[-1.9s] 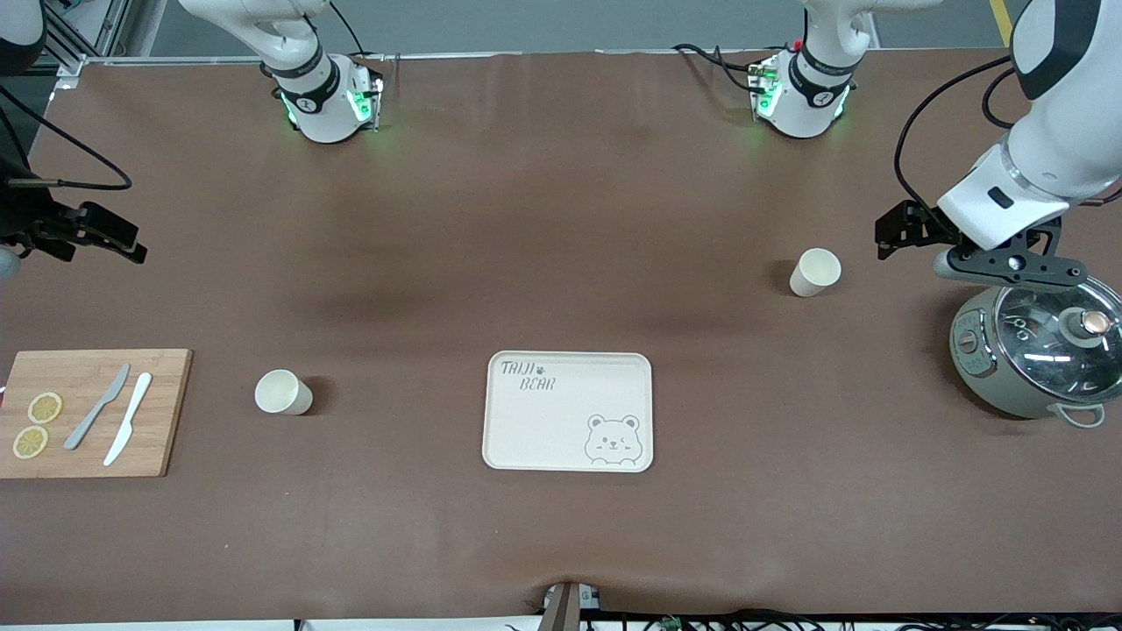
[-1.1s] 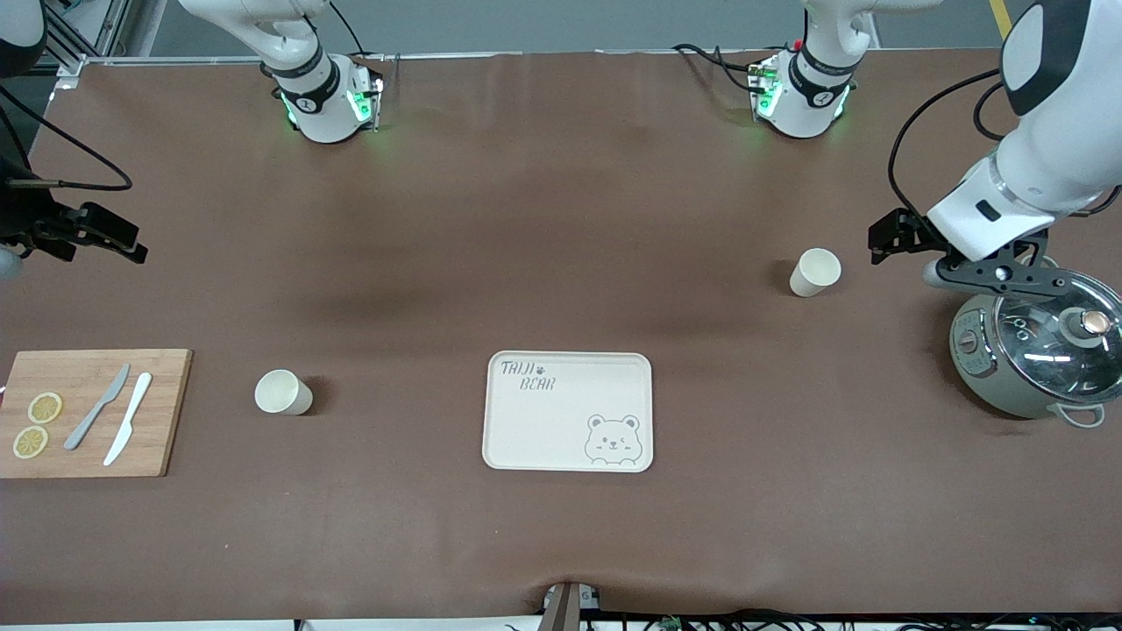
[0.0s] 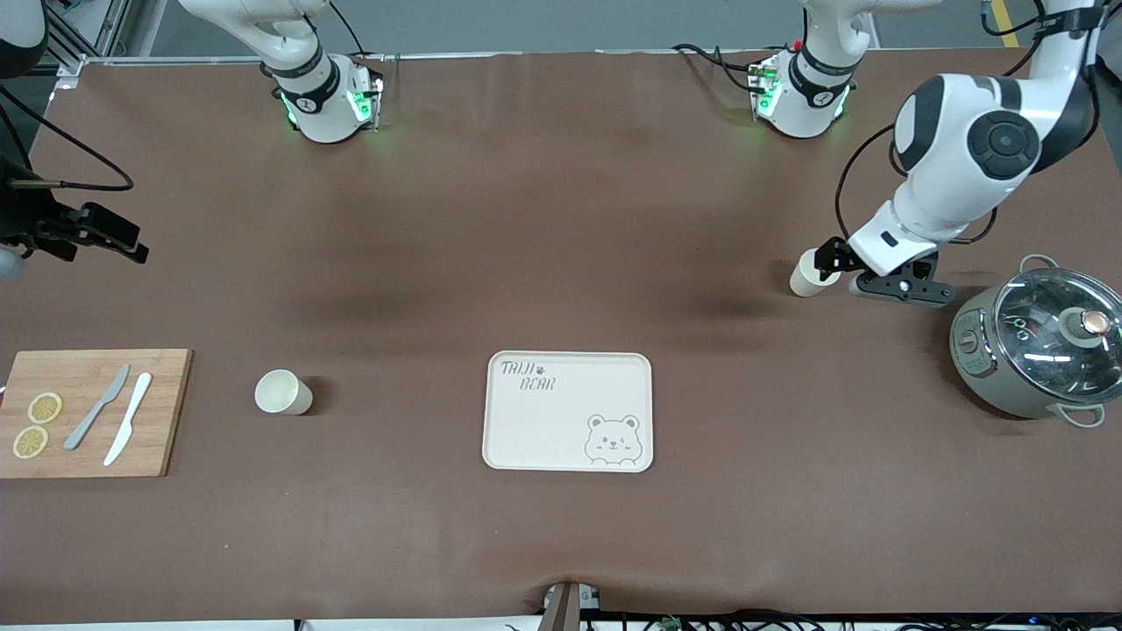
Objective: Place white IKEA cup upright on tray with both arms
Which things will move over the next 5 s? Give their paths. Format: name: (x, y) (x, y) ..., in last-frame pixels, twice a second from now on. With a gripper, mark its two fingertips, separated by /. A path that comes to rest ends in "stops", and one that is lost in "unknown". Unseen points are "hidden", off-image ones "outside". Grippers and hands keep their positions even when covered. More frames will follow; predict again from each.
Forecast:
white cup: (815, 272) (815, 272) (815, 272) (815, 272) (815, 272) (815, 272) (813, 280) (810, 289) (758, 320) (680, 344) (655, 356)
robot's left gripper: (824, 277)/(879, 285) (817, 273)/(865, 281) (816, 270)/(863, 277) (822, 273)/(869, 278) (819, 277)/(865, 283) (817, 276)/(860, 281) (825, 278)/(834, 279) (825, 295)/(828, 295) (773, 326)/(776, 326) (693, 345)/(696, 345) (645, 357)/(647, 357)
robot's right gripper: (79, 256)/(144, 257) (104, 269)/(168, 268) (179, 331)/(240, 325) (193, 367)/(251, 361) (168, 389)/(223, 380) (185, 402)/(238, 392) (197, 407)/(249, 397) (212, 409)/(262, 397) (222, 405)/(271, 392) stops

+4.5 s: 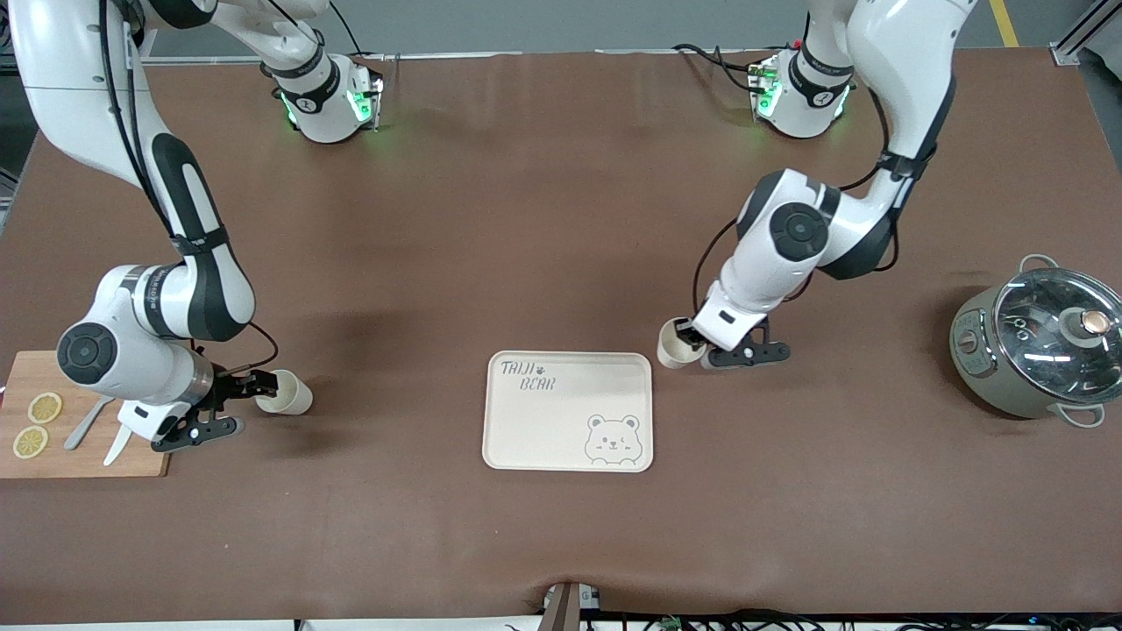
white cup: (680, 344) (656, 356) (632, 368) (614, 377) stops
white cup: (284, 393) (284, 393) (284, 393) (284, 393) (284, 393) (279, 394) (290, 395) (305, 399) (402, 391) (462, 390) (495, 397)
robot's left gripper: (695, 345)/(697, 345) (645, 357)/(648, 357) (630, 376)/(632, 376) (628, 380)/(630, 380) (630, 381)/(632, 381) (616, 385)/(647, 380) (616, 385)/(663, 373) (676, 374)/(730, 357) (787, 392)/(847, 381) (854, 371)/(920, 367) (877, 307)/(950, 307)
robot's right gripper: (222, 406)/(271, 393) (226, 406)/(274, 393) (231, 407)/(279, 394) (235, 407)/(282, 394) (240, 408)/(280, 397) (259, 405)/(266, 402) (263, 402)/(266, 402) (290, 403)/(292, 402) (393, 389)/(395, 389) (450, 384)/(452, 385) (483, 394)/(486, 395)

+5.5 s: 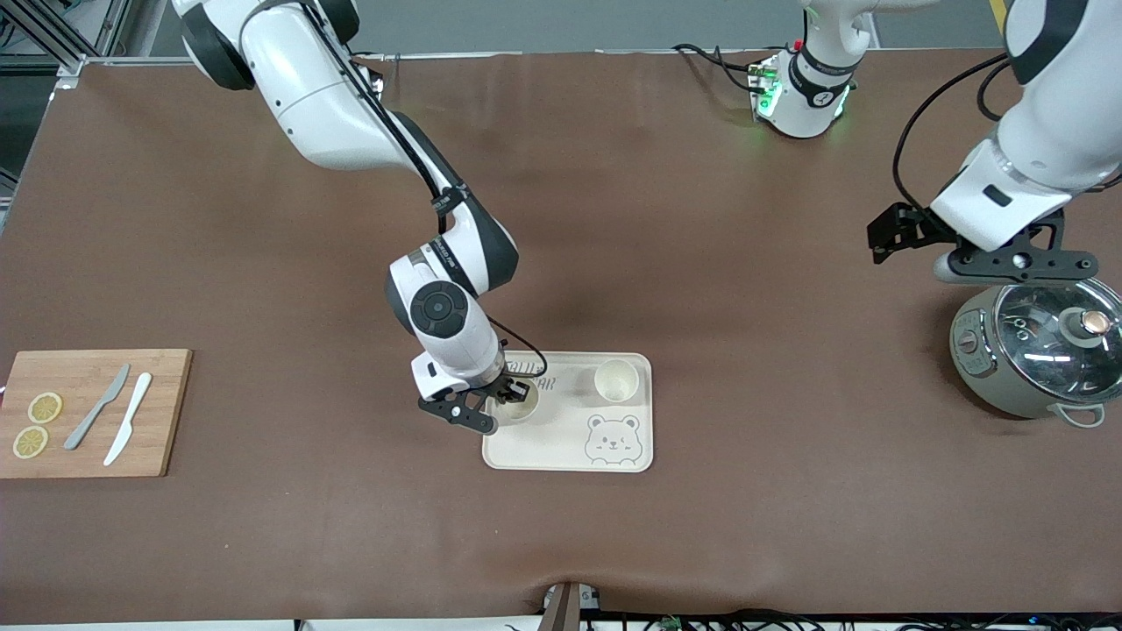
robot's left gripper: (879, 257)/(953, 260) (909, 238)/(979, 243) (907, 231)/(979, 242) (910, 226)/(978, 241) (914, 227)/(982, 241) (912, 231)/(980, 241) (915, 233)/(983, 243) (909, 239)/(979, 250) (922, 217)/(996, 229) (925, 215)/(999, 227) (914, 220)/(987, 233)
robot's right gripper: (501, 396)/(503, 397) (508, 395)/(510, 396) (511, 394)/(513, 395) (495, 391)/(523, 400) (476, 388)/(522, 402) (412, 351)/(466, 364) (264, 294)/(328, 301) (122, 265)/(187, 264) (105, 274)/(171, 273) (104, 277)/(170, 275) (85, 279)/(155, 278)

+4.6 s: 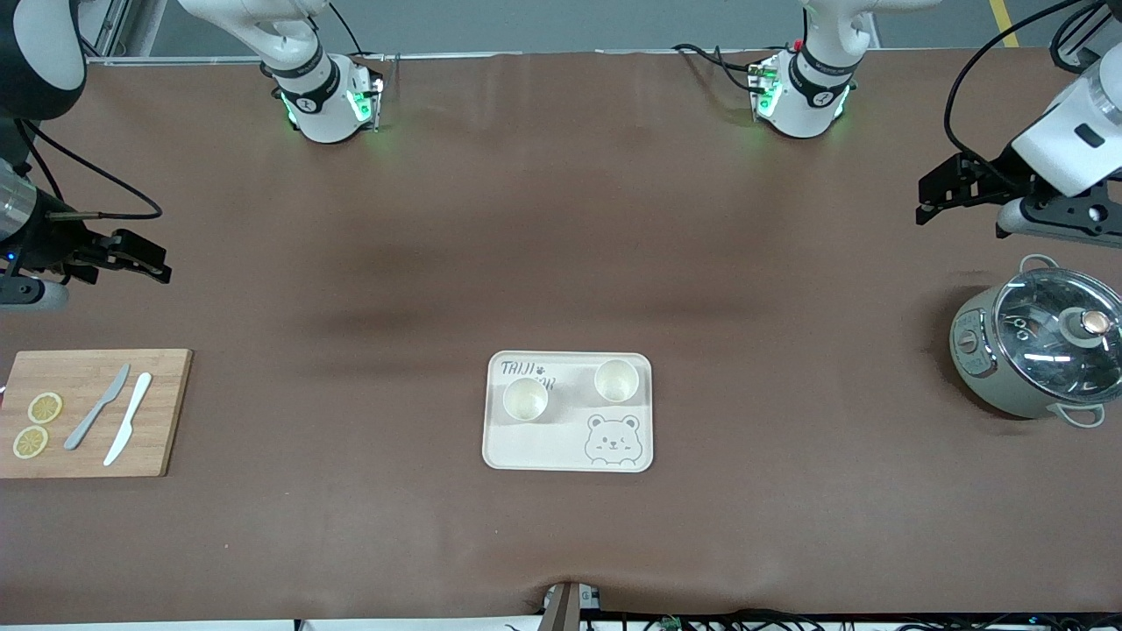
robot's left gripper: (921, 219)/(994, 231) (916, 216)/(989, 229) (939, 213)/(1014, 222) (957, 207)/(1034, 213) (958, 207)/(1036, 213) (953, 209)/(1031, 216) (937, 218)/(1016, 227) (930, 233)/(1007, 243) stops
robot's right gripper: (100, 278)/(167, 277) (82, 279)/(153, 278) (83, 289)/(156, 285) (85, 295)/(160, 287) (71, 298)/(148, 290) (71, 307)/(149, 298) (73, 306)/(151, 297) (81, 306)/(159, 296) (80, 307)/(158, 297) (81, 307)/(159, 297) (64, 312)/(141, 304)

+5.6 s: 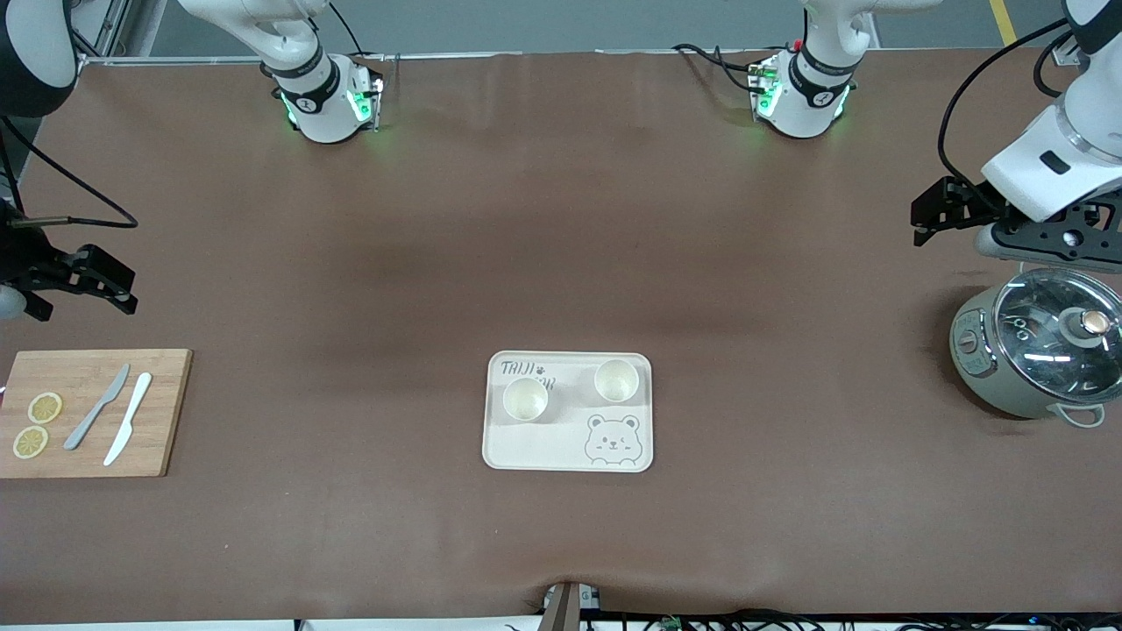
robot's left gripper: (919, 240)/(998, 253) (911, 243)/(989, 256) (905, 260)/(982, 274) (916, 261)/(995, 275) (910, 267)/(988, 278) (944, 276)/(1019, 283) (947, 279)/(1021, 278) (942, 278)/(1015, 278) (939, 275)/(1014, 278) (916, 260)/(990, 268) (920, 261)/(993, 267)

